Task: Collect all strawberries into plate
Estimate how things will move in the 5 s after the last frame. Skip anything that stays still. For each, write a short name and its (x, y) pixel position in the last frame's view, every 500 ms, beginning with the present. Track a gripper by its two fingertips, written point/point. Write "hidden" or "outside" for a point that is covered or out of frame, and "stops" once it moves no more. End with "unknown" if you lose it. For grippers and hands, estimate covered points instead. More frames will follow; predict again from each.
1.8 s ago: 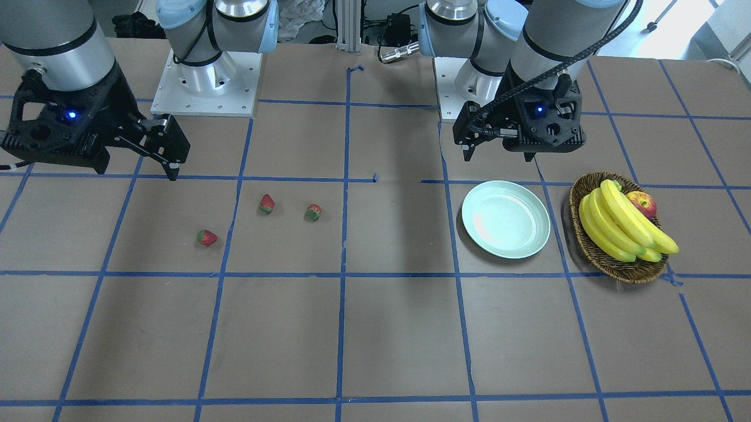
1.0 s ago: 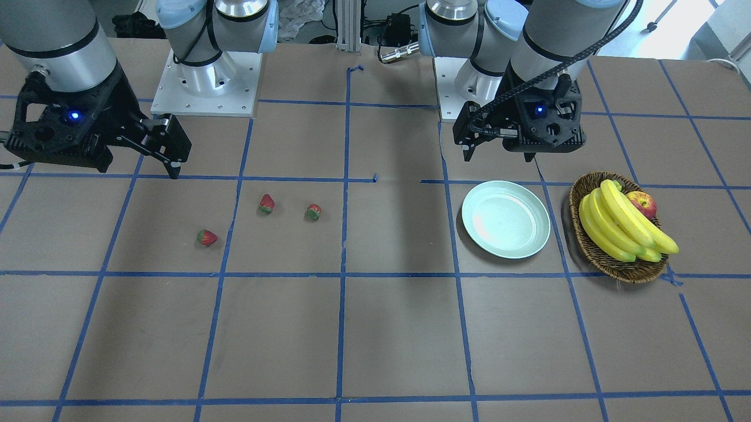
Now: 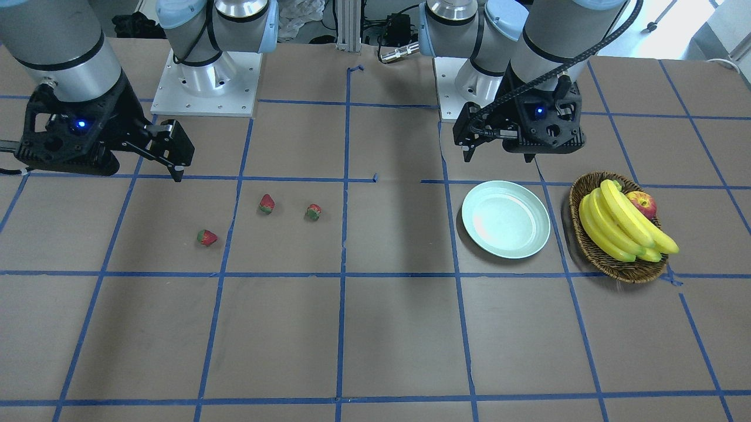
red strawberry: (207, 237) (207, 237) (207, 237) (207, 237) (207, 237) hidden hidden hidden (379, 247) stops
robot's right gripper: (177, 173)/(110, 165) (199, 206)/(143, 200) (218, 222)/(173, 218) (223, 217)/(180, 217) (215, 218)/(183, 217) (207, 227)/(189, 227) (272, 239)/(255, 239) (355, 226)/(340, 227) (372, 221)/(351, 223) (329, 204)/(286, 204) (273, 194)/(230, 193)

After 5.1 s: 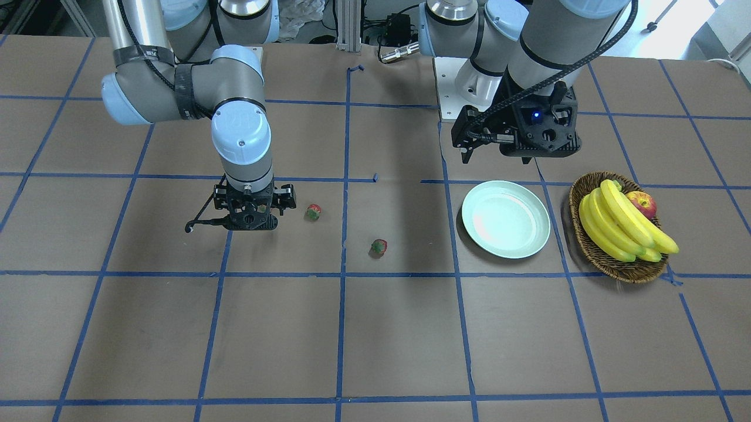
robot's right gripper: (272, 194)/(229, 193) (274, 187)/(235, 185) (268, 187)/(247, 185) (282, 200)/(267, 199) (351, 202)/(337, 202) (368, 198)/(354, 199) (349, 195)/(312, 194) (311, 190)/(271, 188) (320, 188)/(284, 186) (318, 192)/(296, 191) (320, 201)/(307, 200)

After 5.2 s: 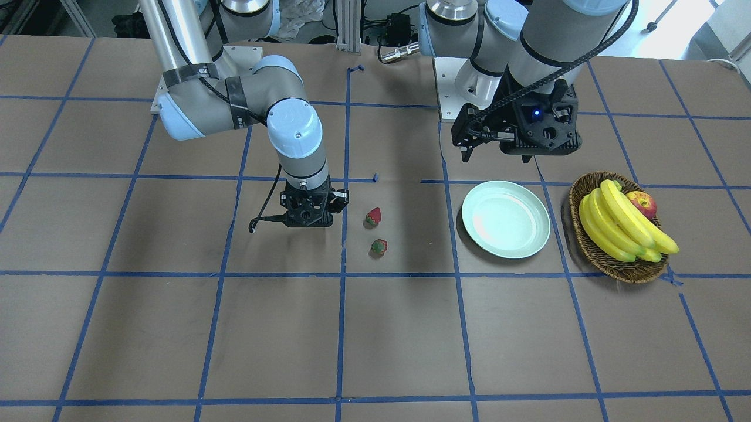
robot's left gripper: (520, 159)/(467, 160) (520, 159)/(467, 160) (520, 159)/(467, 160) (520, 159)/(467, 160) (519, 161)/(466, 162) (498, 170)/(445, 168) (443, 210)/(395, 210) (419, 226)/(377, 227) (411, 233)/(375, 233) (404, 235)/(381, 236) (401, 236)/(388, 236)
robot's right gripper: (338, 200)/(325, 200) (395, 203)/(382, 203) (394, 206)/(381, 206) (344, 210)/(304, 203) (236, 191)/(180, 178) (214, 171)/(152, 155) (223, 167)/(161, 152) stops

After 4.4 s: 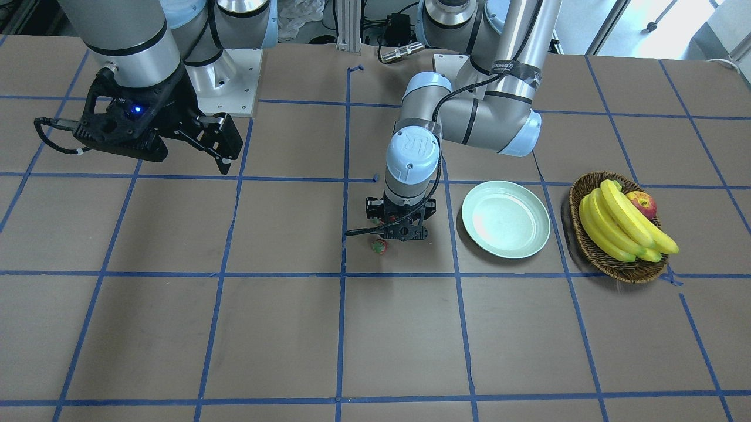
robot's left gripper: (407, 235)/(378, 235) (398, 236)/(386, 236) (436, 228)/(423, 228) (485, 218)/(472, 218) (478, 227)/(441, 226) (427, 250)/(386, 253) (399, 259)/(362, 260) (389, 264)/(375, 264) (444, 246)/(430, 246) (501, 223)/(488, 222) (494, 225)/(464, 224)

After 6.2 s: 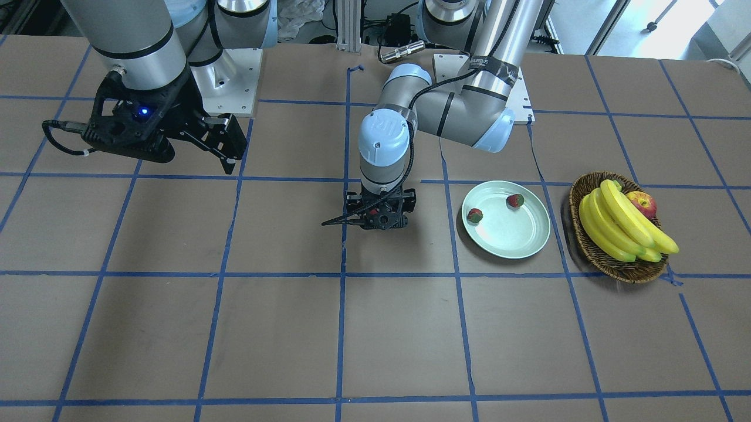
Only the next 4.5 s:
robot's left gripper: (392, 231)/(356, 234) (382, 235)/(368, 235) (455, 232)/(440, 232) (501, 223)/(487, 222) (493, 232)/(453, 230) (466, 196)/(413, 193) (497, 178)/(443, 174) (513, 170)/(458, 166) (515, 171)/(458, 167) (516, 176)/(459, 172)

